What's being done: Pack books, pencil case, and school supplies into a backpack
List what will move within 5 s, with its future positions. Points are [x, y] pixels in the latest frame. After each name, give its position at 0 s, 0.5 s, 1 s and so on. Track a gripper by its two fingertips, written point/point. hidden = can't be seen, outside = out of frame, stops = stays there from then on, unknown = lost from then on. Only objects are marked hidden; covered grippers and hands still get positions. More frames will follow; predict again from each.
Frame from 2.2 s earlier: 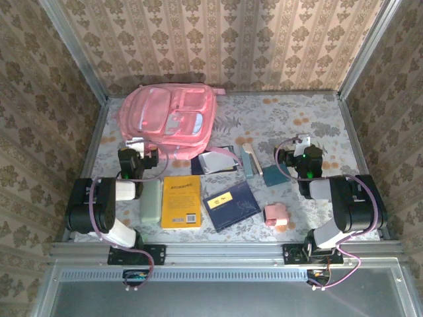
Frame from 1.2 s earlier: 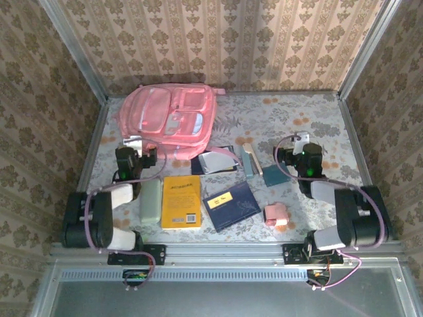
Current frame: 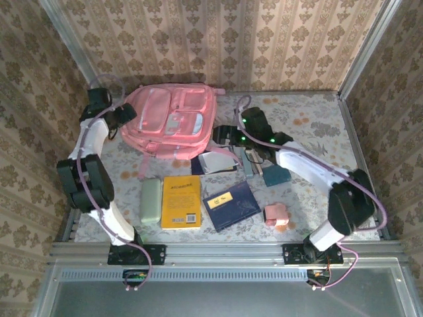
pink backpack: [169, 120] [173, 119] [178, 118] [182, 116] [213, 111] [231, 112] [234, 114] [234, 114] [235, 114] [238, 111] [241, 118]
left gripper: [132, 108]/[137, 116] [135, 113]/[138, 119] [137, 118]/[140, 122] [140, 123]/[141, 125] [172, 111]/[173, 114] [185, 102]/[188, 108] [183, 95]/[186, 104] [188, 99]/[190, 108] [194, 100]/[194, 108] [200, 91]/[200, 94] [201, 100]/[202, 103]
right gripper: [214, 130]/[214, 141] [216, 124]/[216, 132] [219, 118]/[218, 123] [221, 112]/[220, 114] [253, 102]/[252, 105] [266, 97]/[265, 103] [258, 91]/[256, 101] [243, 97]/[242, 107] [231, 100]/[231, 111] [234, 95]/[236, 107] [227, 100]/[234, 112]

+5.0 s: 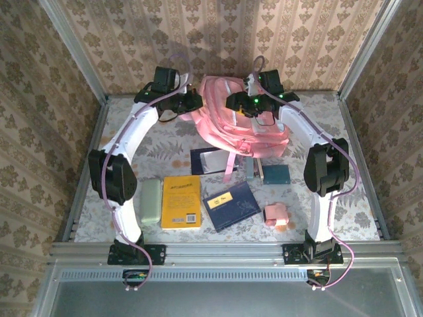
pink backpack: [241, 118] [240, 120] [238, 118] [235, 114] [232, 114] [231, 116] stops
left gripper: [201, 100]/[202, 103] [201, 101]/[202, 104] [207, 109]/[206, 116] [216, 122]/[213, 133] [227, 142]/[223, 152] [223, 139]/[217, 149] [220, 151]/[216, 161] [223, 156]/[220, 167] [227, 157]/[224, 166] [229, 156]/[226, 163] [223, 157]/[222, 162]
right gripper: [227, 100]/[234, 112] [224, 107]/[228, 114] [225, 104]/[227, 106] [229, 92]/[231, 95] [227, 89]/[229, 91] stops

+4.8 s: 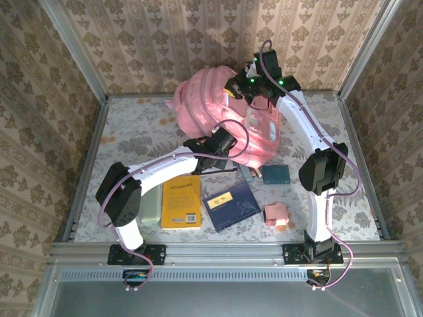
pink backpack: [230, 116] [231, 120] [232, 127] [234, 131] [235, 130] [236, 129] [237, 128] [238, 127] [236, 125] stops
left gripper: [228, 157]/[226, 162] [216, 157]/[215, 161] [216, 157]/[215, 162] [225, 157]/[223, 164] [230, 157]/[229, 161] [226, 157]/[225, 160] [220, 156]/[219, 159] [214, 155]/[214, 158] [209, 153]/[209, 156] [207, 153]/[207, 155] [211, 153]/[211, 156]
right gripper: [225, 89]/[227, 92] [225, 92]/[227, 94] [219, 86]/[223, 96] [245, 94]/[243, 106] [247, 139]/[254, 152] [250, 149]/[256, 158] [252, 149]/[256, 155] [255, 149]/[257, 151] [259, 142]/[261, 145] [261, 135]/[265, 142] [249, 136]/[257, 150]

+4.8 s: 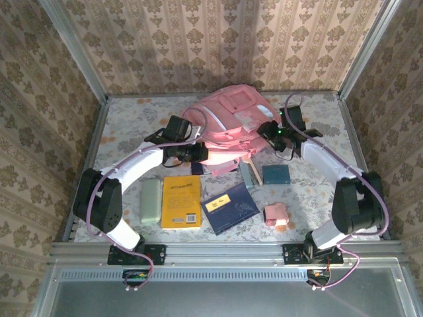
pink backpack: [233, 125] [233, 125] [233, 125] [232, 125] [232, 124] [233, 124] [231, 121] [219, 120] [220, 120] [223, 121] [226, 121]
left gripper: [208, 153]/[208, 156] [215, 153]/[215, 155] [218, 154]/[218, 156] [217, 155]/[217, 158] [214, 154]/[214, 158] [215, 146]/[214, 150] [216, 144]/[216, 147] [216, 145]/[216, 148] [213, 147]/[213, 152] [209, 148]/[209, 152] [204, 148]/[204, 151]
right gripper: [259, 130]/[266, 142] [234, 145]/[243, 161] [230, 147]/[237, 161] [230, 148]/[234, 154] [233, 148]/[236, 154] [232, 142]/[241, 160] [226, 141]/[235, 161] [226, 143]/[229, 147] [228, 145]/[231, 148] [231, 144]/[233, 147] [233, 142]/[235, 145]

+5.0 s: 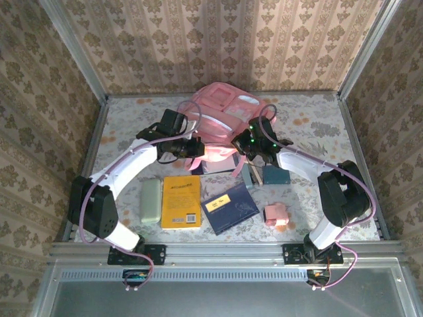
pink backpack: [226, 121] [224, 122] [225, 122] [226, 122] [227, 122] [222, 122] [208, 124] [197, 129] stops
left gripper: [204, 148]/[204, 151] [210, 146]/[210, 149] [218, 146]/[218, 148] [222, 146]/[222, 149] [217, 147]/[217, 151] [208, 148]/[208, 151] [202, 150]/[202, 152] [208, 153]/[208, 156] [209, 153]/[209, 156] [205, 154]/[205, 157] [199, 153]/[199, 157]
right gripper: [233, 142]/[235, 145] [242, 133]/[252, 146] [234, 137]/[243, 150] [230, 141]/[236, 149] [232, 142]/[234, 146] [229, 141]/[232, 144] [227, 136]/[231, 140] [235, 131]/[246, 145] [217, 140]/[228, 155] [210, 142]/[218, 152] [210, 145]/[213, 148]

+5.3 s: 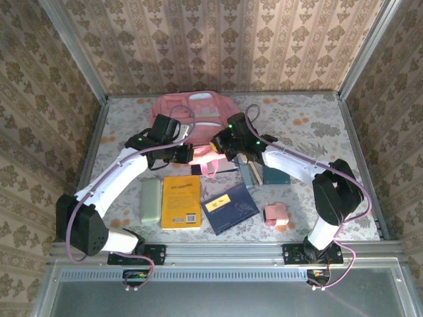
pink backpack: [196, 127] [196, 127] [197, 127] [200, 127] [202, 127] [204, 127] [203, 127] [198, 126] [193, 126] [188, 127] [185, 131]
left gripper: [193, 153]/[193, 156] [183, 152]/[183, 155] [179, 149]/[179, 153] [188, 147]/[188, 150] [202, 149]/[202, 151] [201, 150]/[201, 152] [194, 151]/[194, 153] [177, 147]/[178, 149] [163, 139]/[164, 142] [153, 132]/[154, 135] [147, 131]/[149, 136]
right gripper: [211, 144]/[214, 147] [217, 142]/[219, 145] [224, 136]/[230, 143] [223, 131]/[235, 146] [211, 137]/[222, 151] [208, 142]/[210, 145] [208, 143]/[211, 145] [210, 142]/[213, 144] [207, 139]/[213, 144] [206, 136]/[214, 145] [220, 144]/[221, 155]

